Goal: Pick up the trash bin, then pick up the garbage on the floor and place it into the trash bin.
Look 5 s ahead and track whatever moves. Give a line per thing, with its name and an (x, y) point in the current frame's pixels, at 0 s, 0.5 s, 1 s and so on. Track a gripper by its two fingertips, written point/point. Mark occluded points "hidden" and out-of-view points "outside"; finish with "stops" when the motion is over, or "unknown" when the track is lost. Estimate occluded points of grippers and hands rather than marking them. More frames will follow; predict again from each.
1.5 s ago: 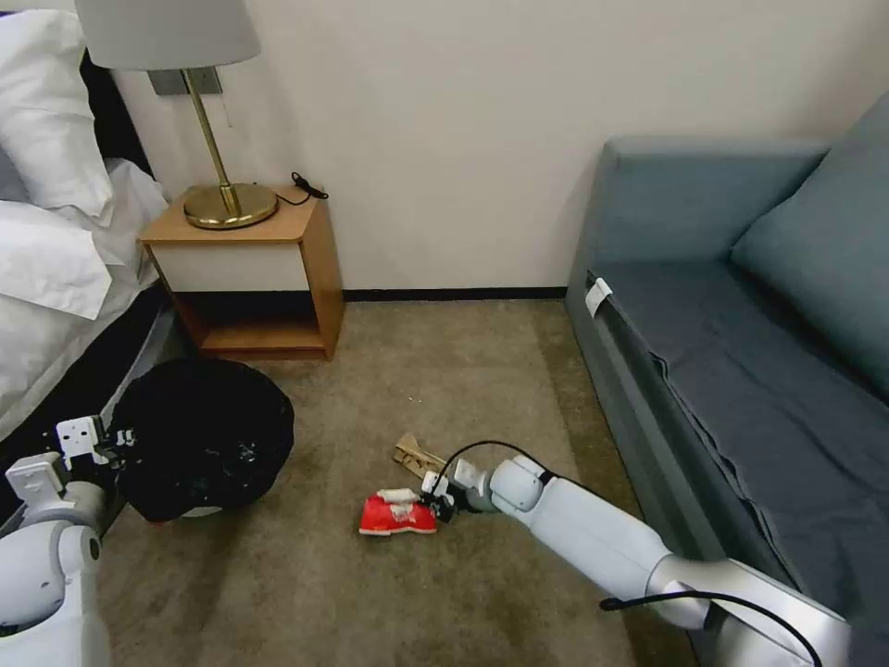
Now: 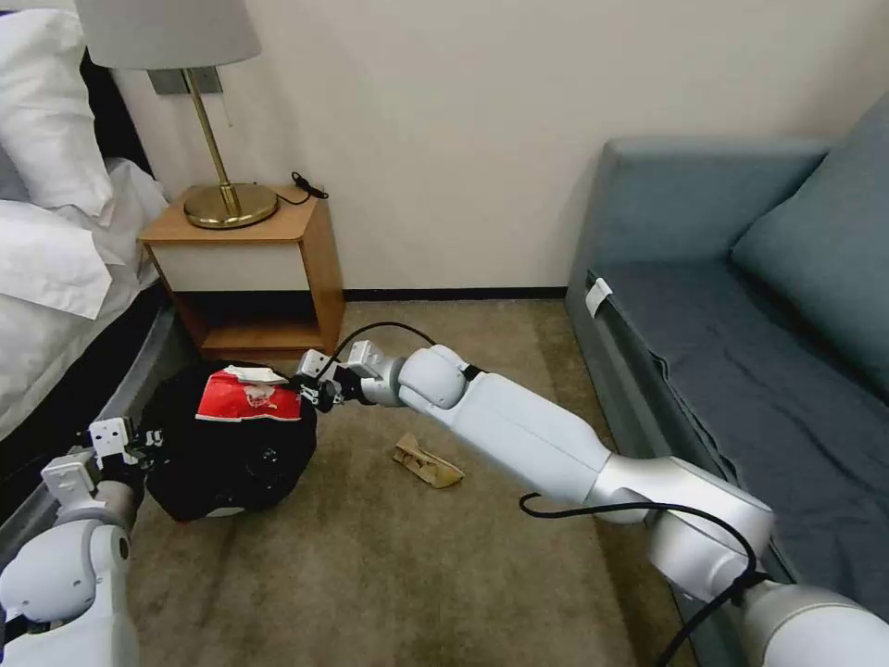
red and white wrapper: (250, 396) (250, 419) (239, 456) (240, 459) (237, 460) (235, 461) (236, 463) (238, 465) (240, 464) stops
crumpled brown paper: (426, 461) (426, 461) (426, 461) (426, 461) (426, 461) (426, 461) (419, 445) (413, 429) (341, 404) (249, 388) (247, 422)
robot's left gripper: (158, 421)/(160, 421) (156, 420)/(158, 420) (148, 422)/(150, 422) (149, 426)/(151, 426) (144, 427)/(146, 427) (140, 429)/(143, 428) (146, 434)/(148, 433) (146, 435)/(149, 434) (149, 432)/(151, 432) stops
robot's right gripper: (285, 387)/(285, 387) (289, 385)/(282, 400) (366, 359)/(348, 396) (436, 430)/(420, 471) (448, 446)/(432, 486) (444, 459)/(432, 489) (446, 475)/(443, 484) (444, 472)/(444, 472) (374, 381)/(374, 382) (285, 432)/(285, 432) (286, 444)/(284, 449)

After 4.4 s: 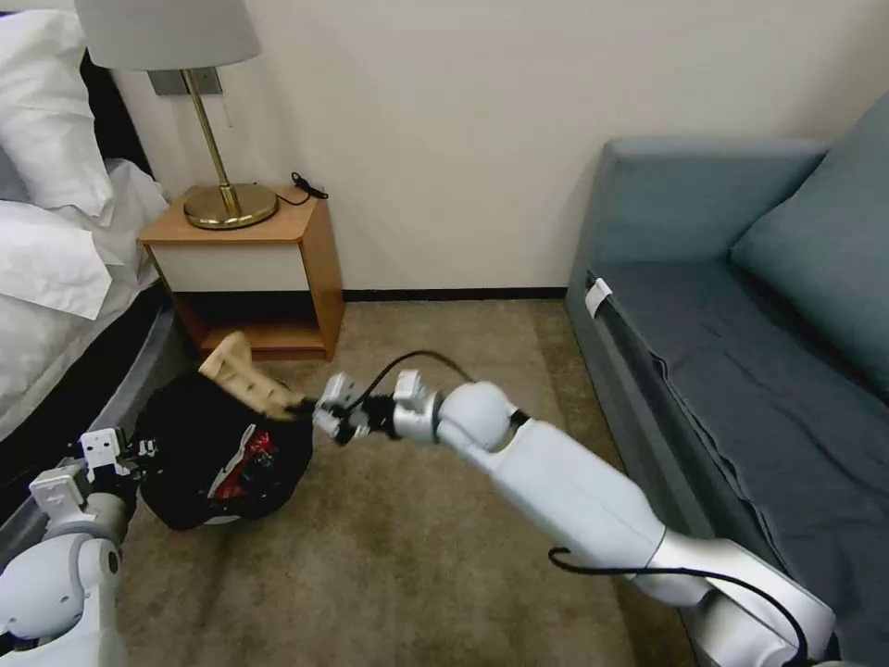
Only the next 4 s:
trash bin with black liner: (225, 449) (226, 447) (235, 449) (243, 450) (235, 467) (230, 477) stops
red and white wrapper: (242, 463) (242, 464) (260, 456) (278, 447) (270, 462) (265, 471) stops
crumpled brown paper: (250, 379) (247, 422) hidden hidden hidden hidden hidden hidden hidden
robot's left gripper: (151, 431)/(153, 430) (154, 430)/(156, 429) (161, 431)/(164, 430) (175, 448)/(177, 447) (174, 467)/(175, 465) (138, 483)/(166, 466) (73, 448)/(146, 429) (179, 382)/(243, 380) (227, 379)/(286, 382)
robot's right gripper: (293, 410)/(293, 411) (285, 449)/(284, 450) (294, 418)/(280, 448) (344, 338)/(306, 380) (382, 324)/(342, 361) (383, 328)/(342, 361) (415, 326)/(371, 343) (483, 359)/(442, 361) (502, 371)/(462, 369)

